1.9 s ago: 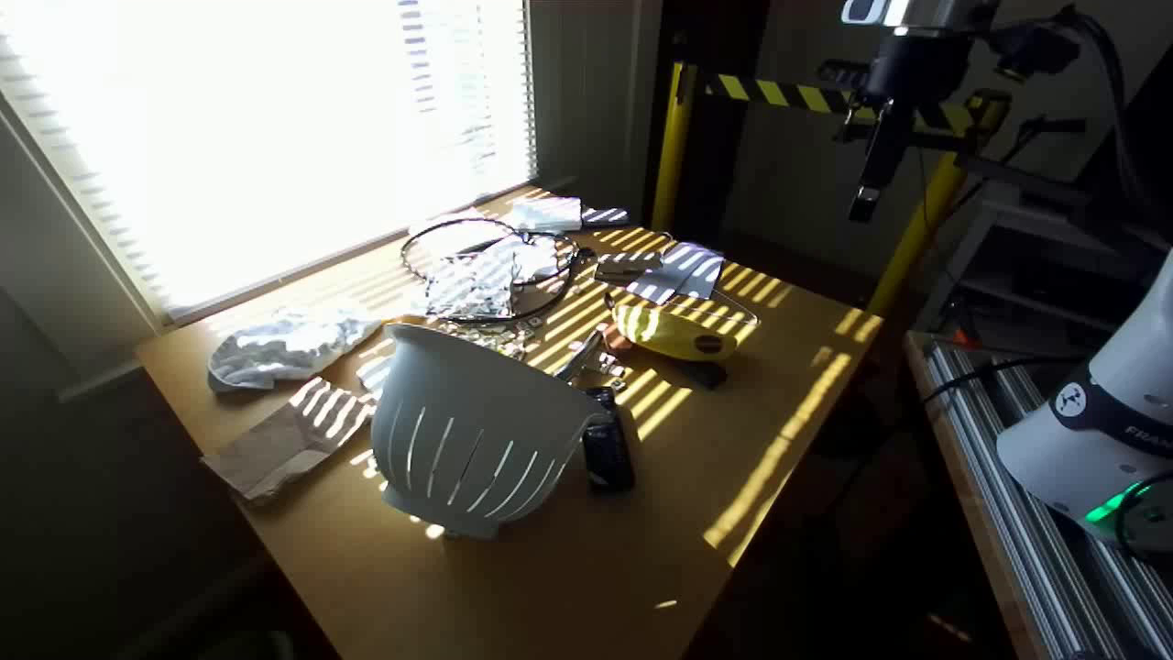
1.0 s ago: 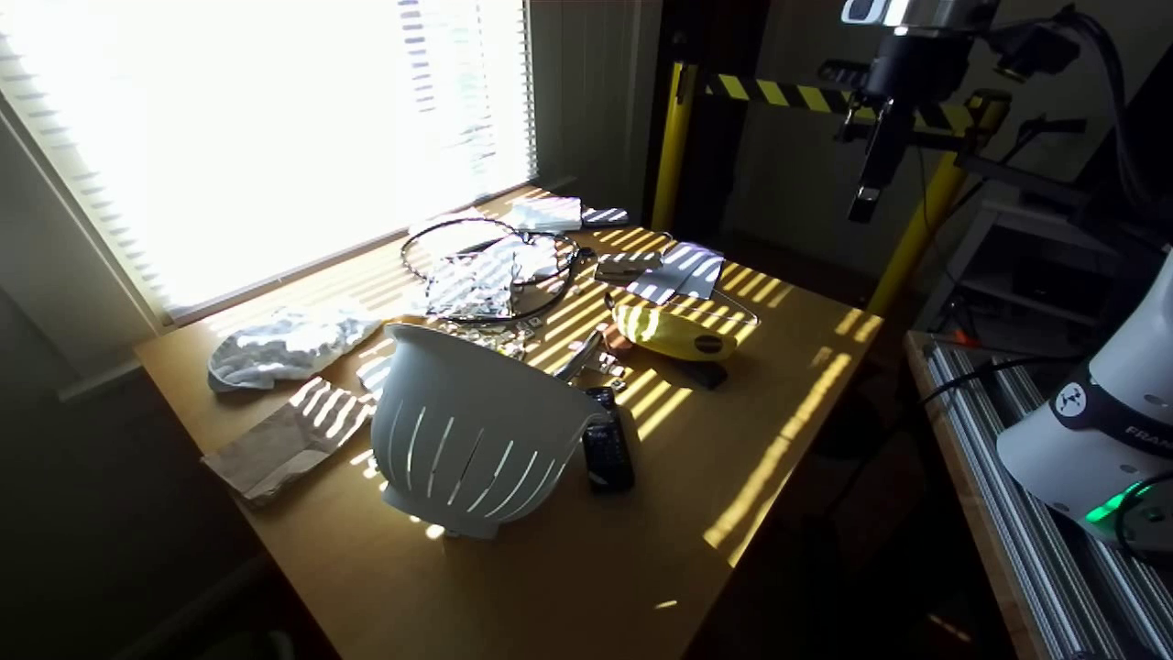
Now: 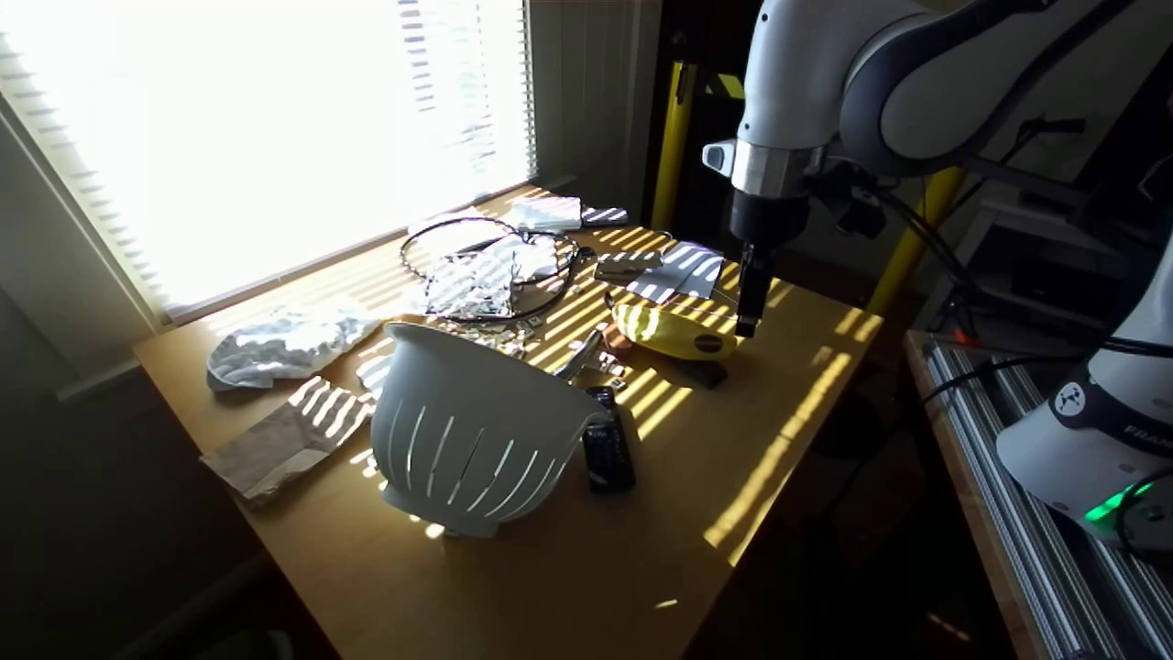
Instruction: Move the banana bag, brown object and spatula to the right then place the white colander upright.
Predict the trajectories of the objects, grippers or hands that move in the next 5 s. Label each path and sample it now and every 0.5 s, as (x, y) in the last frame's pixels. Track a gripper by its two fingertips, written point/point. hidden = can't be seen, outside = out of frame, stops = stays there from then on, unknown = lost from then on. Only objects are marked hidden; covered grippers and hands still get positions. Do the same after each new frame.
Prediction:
yellow banana bag: (673, 332) (673, 332) (673, 332) (673, 332) (674, 335) (685, 324) (733, 297) (786, 312) (802, 328) stops
gripper: (749, 294)/(742, 332) (740, 292)/(739, 329) (714, 300)/(729, 331) (683, 297)/(694, 323) (659, 323)/(664, 345) (667, 322)/(667, 330) (720, 279)/(719, 281) (791, 298)/(786, 303) (797, 279)/(765, 295) (739, 251)/(691, 260) (739, 251)/(688, 257)

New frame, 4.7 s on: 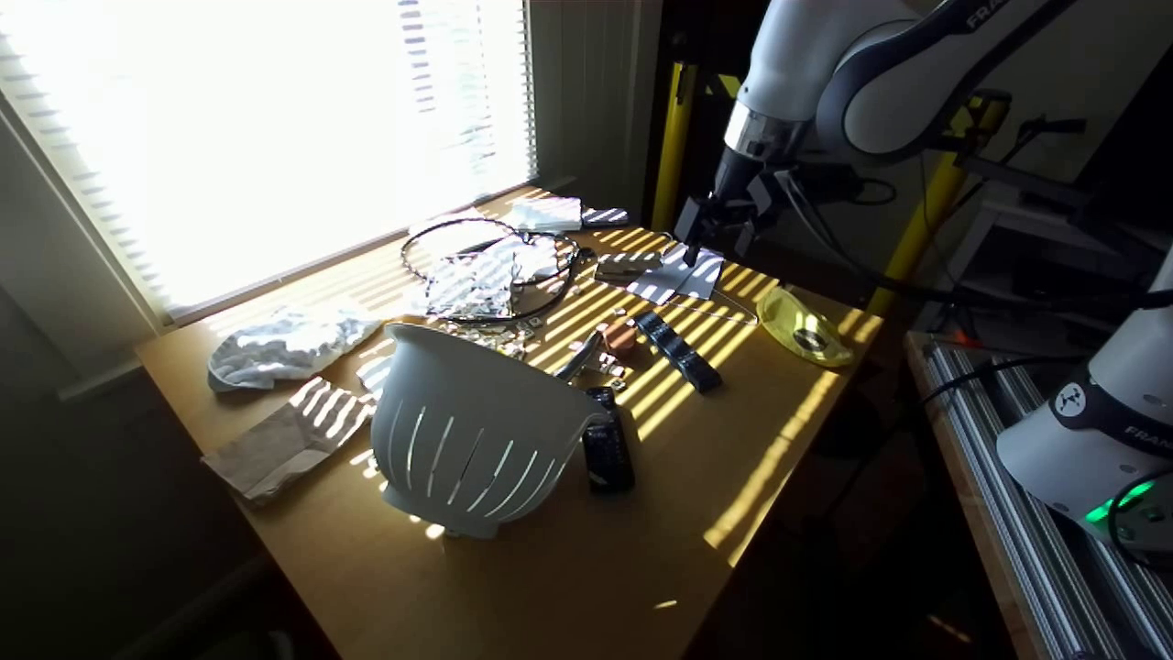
small round brown object: (619, 337) (619, 337) (619, 337) (619, 337) (619, 337) (619, 337) (619, 337) (618, 340) (626, 327) (638, 306) (649, 284)
gripper: (737, 252)/(689, 262) (732, 253)/(678, 256) (682, 290)/(627, 283) (664, 348)/(609, 341) (657, 342)/(602, 335) (658, 339)/(604, 332) (656, 339)/(603, 331) (651, 344)/(602, 336) (637, 343)/(594, 336) (635, 332)/(603, 326) (658, 280)/(628, 271)

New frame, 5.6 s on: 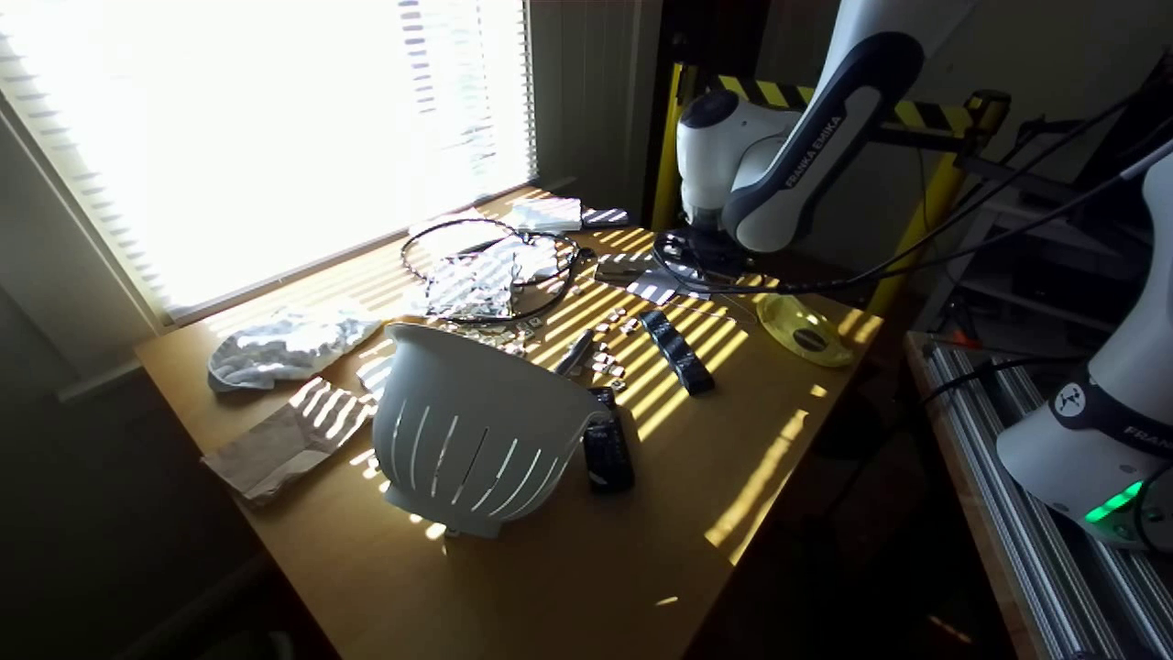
small round brown object: (700, 280) (740, 290) (754, 297) (758, 305) stops
gripper: (731, 281)/(703, 273) (769, 289)/(741, 279) (769, 304)/(742, 292) (783, 316)/(745, 300) (749, 301)/(705, 279) (689, 297)/(637, 275) (675, 305)/(620, 286) (635, 309)/(577, 282) (579, 302)/(516, 265) (589, 354)/(533, 329) (581, 374)/(527, 351)

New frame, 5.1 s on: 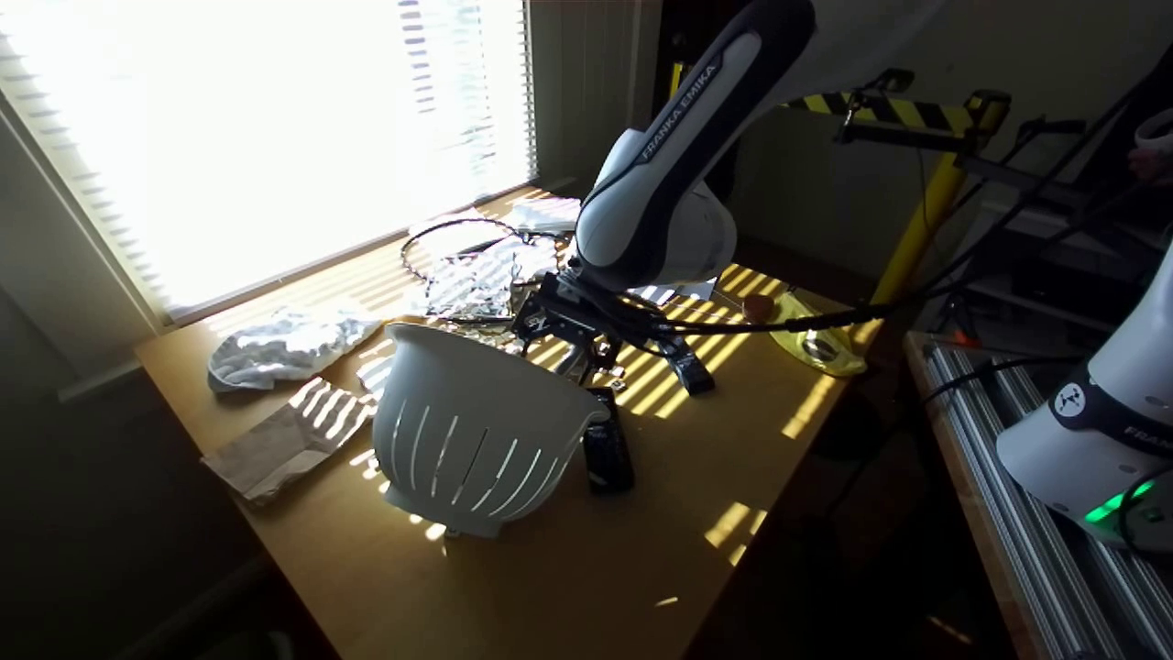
dark spatula: (552, 381) (549, 383) (539, 379) (601, 331) (673, 321) (749, 335) (779, 343) (775, 356) (776, 370) stops
white colander: (478, 429) (478, 429) (502, 458) (490, 452) (479, 447) (488, 453) stops
gripper: (579, 380)/(525, 359) (558, 386)/(531, 377) (549, 370)/(534, 364) (578, 266)/(563, 260) (650, 284)/(636, 283) (717, 317)/(707, 321) (745, 307)/(734, 312) (735, 322)/(722, 328) (718, 311)/(684, 323) (653, 291)/(594, 283) (618, 281)/(557, 261)

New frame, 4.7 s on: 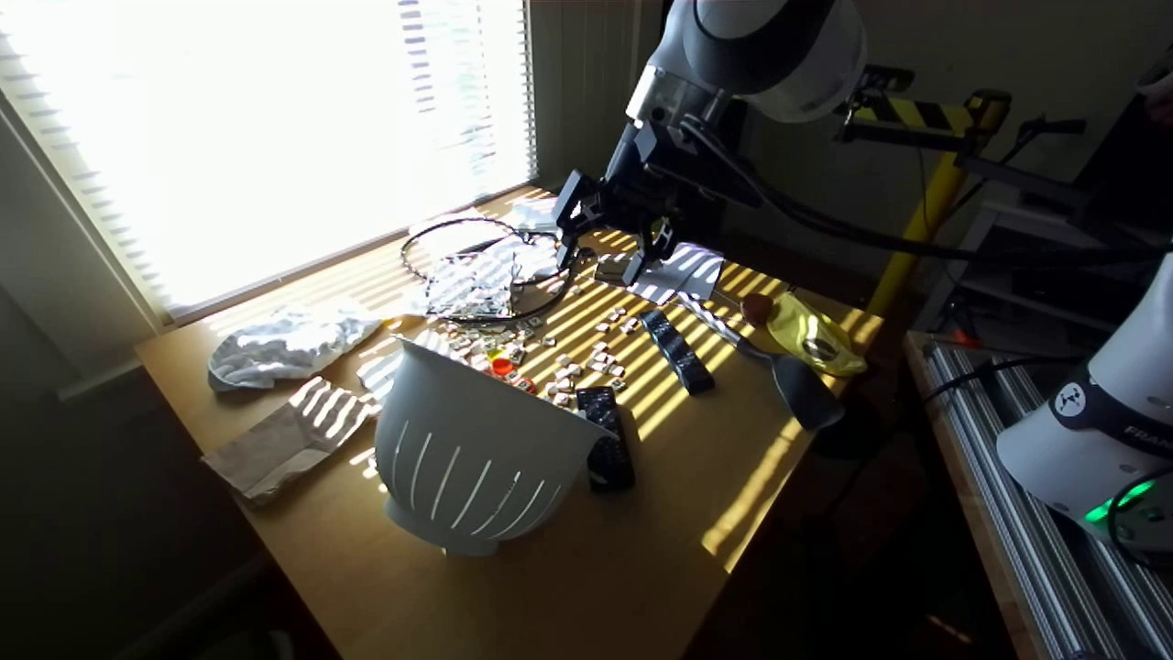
white colander: (484, 449) (490, 452) (491, 452) (490, 452) (489, 451) (489, 451) (488, 453) (473, 452) (439, 453) (425, 419) (516, 404)
gripper: (627, 283)/(565, 267) (617, 283)/(555, 263) (610, 326)/(547, 300) (655, 384)/(594, 372) (658, 408)/(597, 403) (644, 427)/(584, 425) (628, 454)/(567, 452) (601, 464)/(560, 461) (550, 435)/(543, 434) (526, 365)/(521, 365) (582, 339)/(578, 342)

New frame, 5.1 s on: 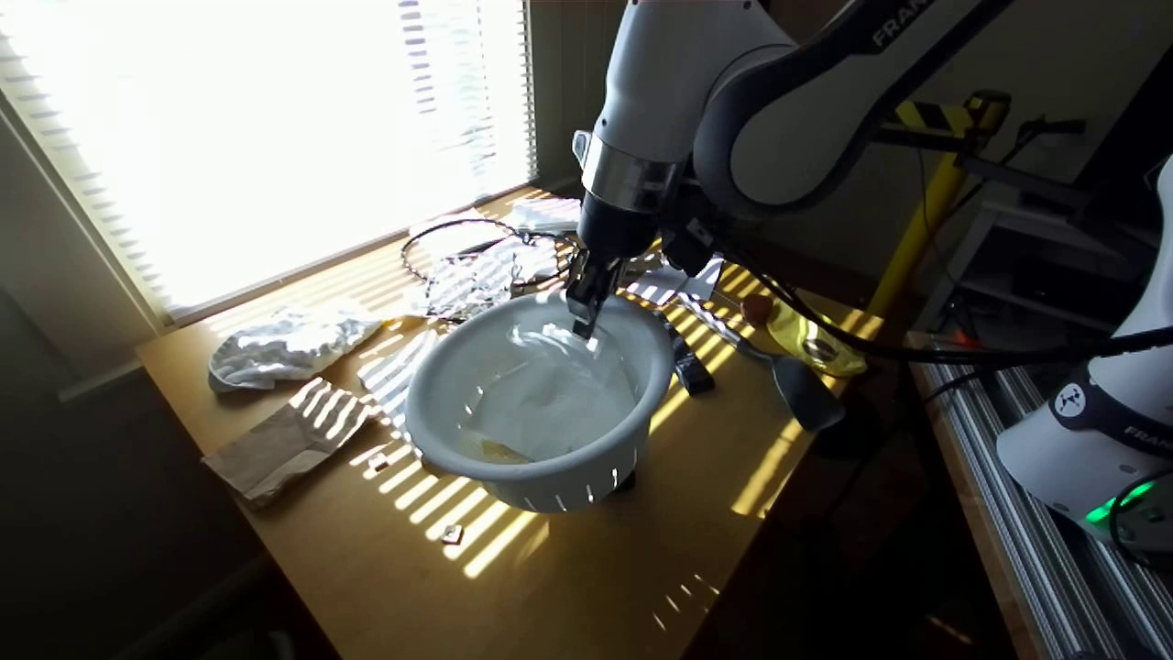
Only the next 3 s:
white colander: (541, 400) (513, 372) (497, 387) (500, 391) (498, 406) (494, 414) (493, 415)
gripper: (584, 328)/(581, 331) (553, 292)/(550, 296) (559, 319)/(555, 323) (574, 334)/(569, 337) (577, 353)/(572, 355) (586, 336)/(553, 346) (580, 202)/(515, 202)

